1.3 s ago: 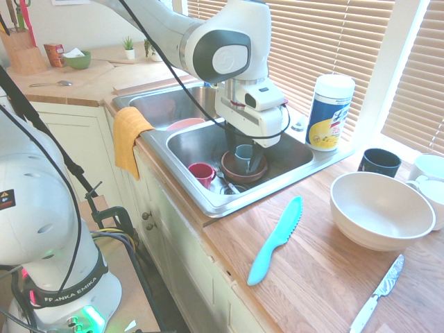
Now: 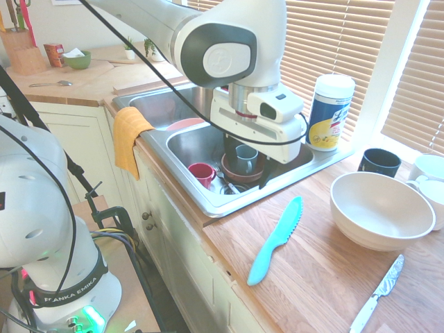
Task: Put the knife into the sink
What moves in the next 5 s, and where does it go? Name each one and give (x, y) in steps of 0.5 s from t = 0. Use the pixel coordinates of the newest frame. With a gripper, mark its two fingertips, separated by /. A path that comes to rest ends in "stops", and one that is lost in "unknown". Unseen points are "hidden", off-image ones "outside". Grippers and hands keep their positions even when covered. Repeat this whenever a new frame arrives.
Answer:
turquoise plastic knife: (277, 239) (277, 239) (277, 239) (277, 239) (277, 239) (271, 237) (268, 236) (269, 234) (277, 219) (283, 193) (273, 158)
gripper: (264, 190)/(236, 173) (275, 228)/(238, 212) (279, 245)/(243, 228) (280, 253)/(245, 236) (283, 250)/(248, 234) (281, 244)/(252, 231) (275, 241)/(260, 234) (271, 238)/(265, 234) (284, 213)/(277, 210) (284, 197)/(278, 194) (283, 167)/(276, 164)

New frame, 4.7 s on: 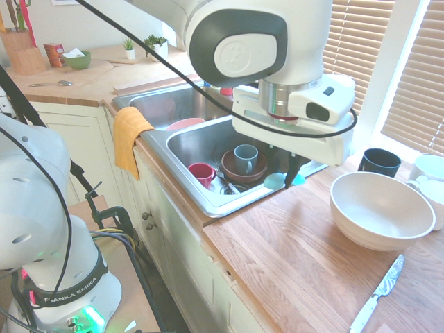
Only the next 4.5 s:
turquoise plastic knife: (284, 180) (264, 139) (247, 126) (245, 144) (244, 165) (245, 174) (246, 183) (247, 189) hidden hidden
gripper: (287, 182)/(280, 179) (266, 140)/(261, 138) (246, 123)/(243, 121) (240, 141)/(238, 139) (242, 166)/(240, 163) (245, 179)/(243, 177) (244, 187)/(241, 185) (244, 190)/(242, 188) (249, 190)/(242, 181) unknown

